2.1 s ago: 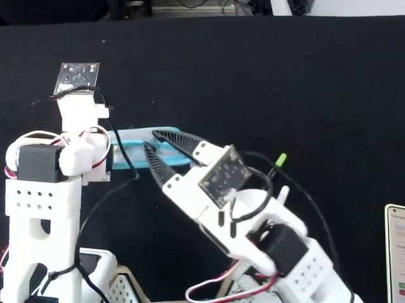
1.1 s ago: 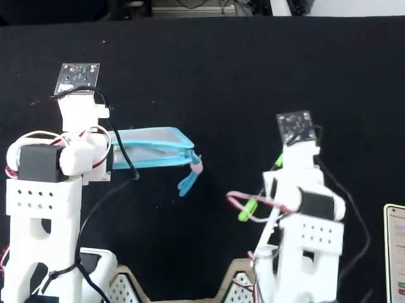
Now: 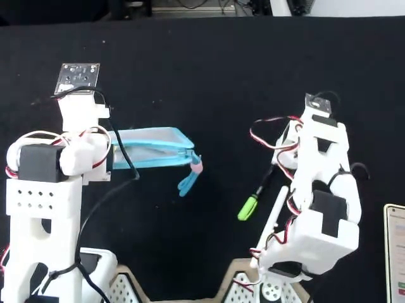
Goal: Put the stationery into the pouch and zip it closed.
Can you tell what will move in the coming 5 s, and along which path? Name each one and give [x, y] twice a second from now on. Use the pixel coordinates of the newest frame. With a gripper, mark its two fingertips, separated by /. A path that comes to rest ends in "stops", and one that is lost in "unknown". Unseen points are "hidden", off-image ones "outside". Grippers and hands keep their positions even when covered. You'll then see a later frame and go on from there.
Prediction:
green and black marker: [262, 187] [262, 187] [262, 187] [263, 189] [265, 191] [256, 177] [258, 175] [258, 175] [262, 175] [251, 159] [214, 148]
right gripper: [285, 158]/[300, 159] [280, 145]/[296, 146] [288, 149]/[303, 150] [281, 158]/[296, 159] [271, 156]/[287, 156] [251, 147]/[268, 144] [249, 148]/[265, 145] [249, 149]/[261, 147] [251, 144]/[259, 141] [231, 122]/[242, 117] [194, 118]/[208, 108]

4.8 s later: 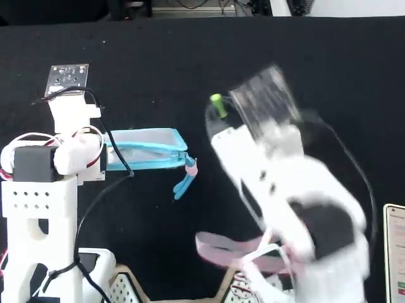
green and black marker: [237, 144] [180, 155] [147, 139] [138, 147] [132, 153] hidden hidden hidden hidden hidden hidden
right gripper: [209, 106]/[223, 99] [170, 136]/[184, 122] [136, 124]/[149, 111] [139, 141]/[151, 127] [155, 153]/[169, 138] [231, 145]/[252, 136] [261, 166]/[283, 158] [276, 187]/[297, 184] [278, 195]/[297, 197] [275, 198]/[288, 200] [264, 190]/[274, 190]

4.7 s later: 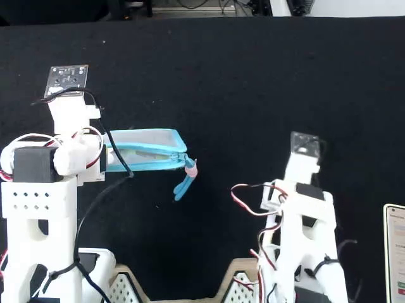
white pen: [269, 227] hidden hidden hidden hidden hidden hidden hidden [152, 140] [148, 142] [144, 143]
right gripper: [273, 198]/[283, 200] [258, 185]/[268, 183] [248, 183]/[256, 178] [247, 181]/[256, 176] [242, 174]/[251, 170] [238, 176]/[247, 171] [216, 165]/[225, 159] [176, 149]/[187, 139] [137, 132]/[148, 119] [128, 131]/[139, 117] [128, 133]/[138, 119]

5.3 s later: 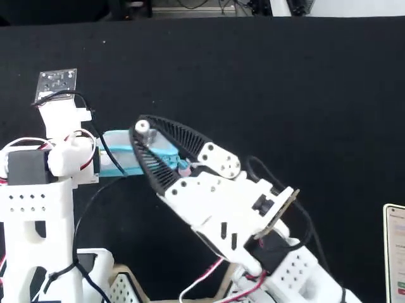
white pen: [142, 140] [139, 147] [127, 153] [123, 156] stops
right gripper: [131, 128]/[140, 116] [139, 133]/[149, 123] [142, 151]/[167, 130] [190, 151]/[225, 127] [184, 164]/[216, 144] [177, 181]/[204, 151] [177, 174]/[196, 152] [176, 168]/[188, 154] [176, 163]/[182, 155] stops

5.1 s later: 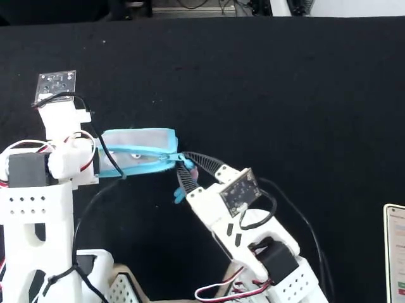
blue mesh zipper pouch: [134, 151] [134, 152] [135, 151] [132, 144] [128, 139] [127, 138] [122, 140] stops
left gripper: [87, 151]/[97, 154] [87, 151]/[97, 154] [87, 150]/[97, 153] [84, 138]/[96, 140] [66, 124]/[101, 121] [36, 140]/[85, 136] [58, 140]/[105, 137] [63, 147]/[107, 145] [65, 162]/[107, 163] [78, 174]/[117, 182] [108, 164]/[136, 181]
right gripper: [177, 162]/[182, 152] [177, 164]/[183, 153] [180, 160]/[186, 151] [173, 141]/[179, 132] [170, 129]/[174, 120] [168, 125]/[173, 116] [146, 149]/[151, 140] [136, 158]/[140, 149] [131, 162]/[135, 153] stops

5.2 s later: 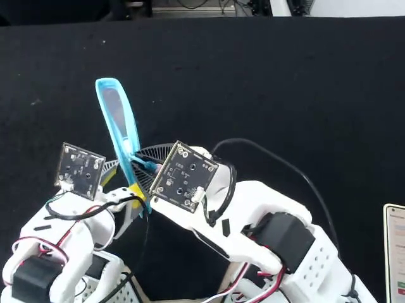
blue mesh zipper pouch: [123, 143] [132, 136] [137, 140] [137, 145] [136, 145] [136, 144] [136, 144] [137, 143] stops
left gripper: [120, 160]/[143, 181] [122, 161]/[136, 171] [117, 173]/[126, 177] [114, 181]/[124, 185] [114, 181]/[124, 185] [115, 180]/[125, 185] stops
right gripper: [131, 162]/[135, 153] [137, 154]/[142, 145] [157, 124]/[161, 117] [159, 125]/[168, 112] [144, 153]/[160, 131] [140, 164]/[158, 139] [151, 149]/[163, 130] [162, 133]/[171, 117] [175, 109]/[184, 94] [182, 88]/[192, 75] [179, 85]/[191, 70]

